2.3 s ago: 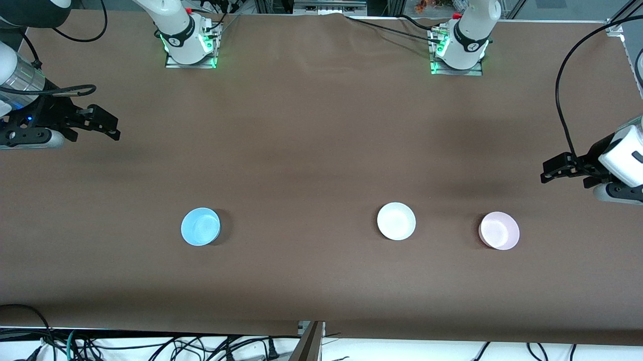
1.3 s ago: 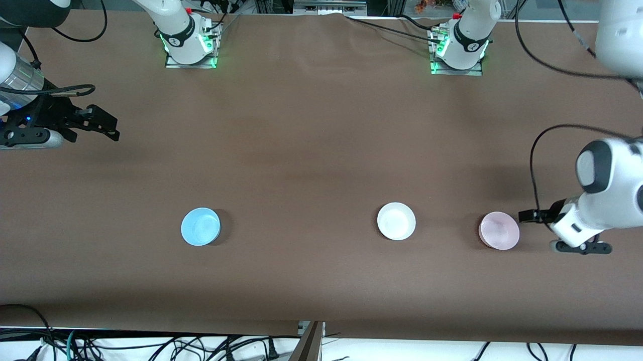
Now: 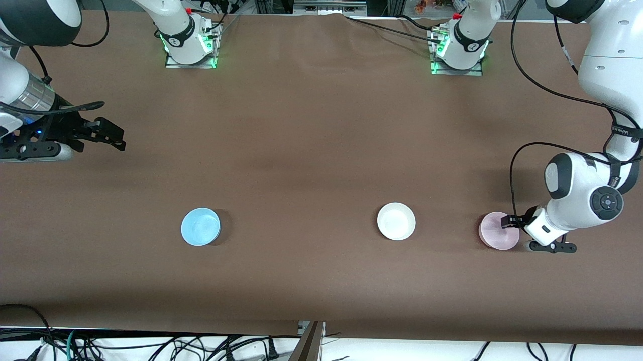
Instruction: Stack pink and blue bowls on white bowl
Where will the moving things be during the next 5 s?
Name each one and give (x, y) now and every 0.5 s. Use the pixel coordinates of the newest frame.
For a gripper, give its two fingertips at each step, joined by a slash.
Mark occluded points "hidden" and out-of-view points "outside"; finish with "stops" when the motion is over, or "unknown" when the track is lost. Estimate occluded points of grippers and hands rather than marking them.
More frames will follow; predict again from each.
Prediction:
pink bowl: (499, 231) (499, 227) (490, 220) (450, 215) (407, 213) (398, 221) (394, 226) stops
robot's left gripper: (503, 225)/(525, 226) (507, 224)/(515, 225) (509, 220)/(510, 220) (461, 209)/(462, 209) (421, 206)/(422, 206) (412, 213)/(413, 213) (407, 218)/(408, 217) (403, 227)/(415, 220) (401, 232)/(418, 222) (410, 231)/(428, 220) (492, 214)/(516, 209)
robot's right gripper: (84, 149)/(122, 148) (84, 149)/(122, 148) (84, 149)/(122, 148) (84, 149)/(122, 148) (84, 149)/(122, 148) (89, 156)/(127, 155) (102, 166)/(137, 166) (126, 190)/(158, 188) (157, 222)/(186, 220) (169, 227)/(196, 226) (178, 231)/(197, 230)

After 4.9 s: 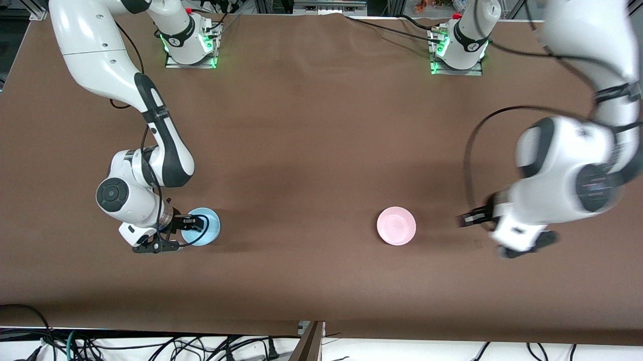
blue bowl: (201, 227) (211, 230) (249, 233) (316, 235) (360, 235) (372, 229) (384, 223) (391, 221) (394, 222) stops
robot's left gripper: (459, 220)/(482, 212) (548, 196)/(577, 199) (542, 185)/(572, 190) (535, 169)/(571, 174) (537, 165)/(573, 169) (538, 167)/(575, 170) (538, 166)/(575, 169) (539, 166)/(576, 168) (539, 166)/(575, 168) (541, 166)/(577, 168) (544, 168)/(581, 171)
robot's right gripper: (175, 230)/(199, 229) (186, 232)/(194, 232) (223, 232)/(224, 232) (303, 225)/(304, 225) (361, 222)/(361, 223) (382, 208)/(382, 209) (380, 210)/(380, 210) (379, 209)/(380, 209) (379, 209)/(380, 210) (379, 207)/(384, 213) (342, 215)/(361, 229)

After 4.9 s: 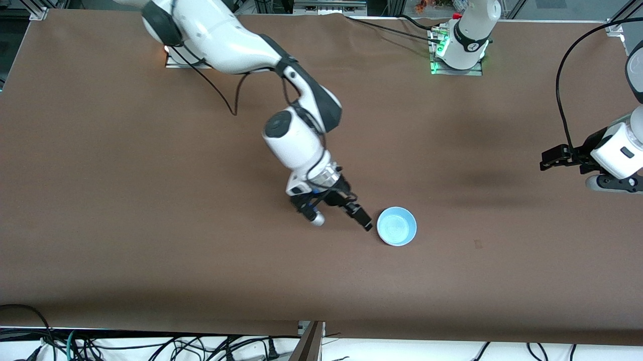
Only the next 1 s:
robot's left gripper: (543, 167)/(579, 170) (554, 180)/(593, 183) (556, 182)/(595, 185)
robot's right gripper: (352, 214)/(369, 228) (243, 209)/(272, 218) (143, 172)/(179, 172)

